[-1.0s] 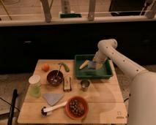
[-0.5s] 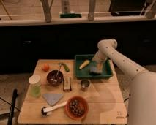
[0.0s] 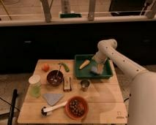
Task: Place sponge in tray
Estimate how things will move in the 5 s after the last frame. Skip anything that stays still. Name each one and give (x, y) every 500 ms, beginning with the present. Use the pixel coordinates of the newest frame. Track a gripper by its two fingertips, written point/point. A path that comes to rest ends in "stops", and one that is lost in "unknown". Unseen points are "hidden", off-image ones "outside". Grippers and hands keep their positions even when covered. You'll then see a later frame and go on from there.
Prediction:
robot's right gripper: (98, 73)/(93, 61) (98, 73)/(93, 61) (99, 73)/(93, 61) (100, 73)/(95, 61) stops

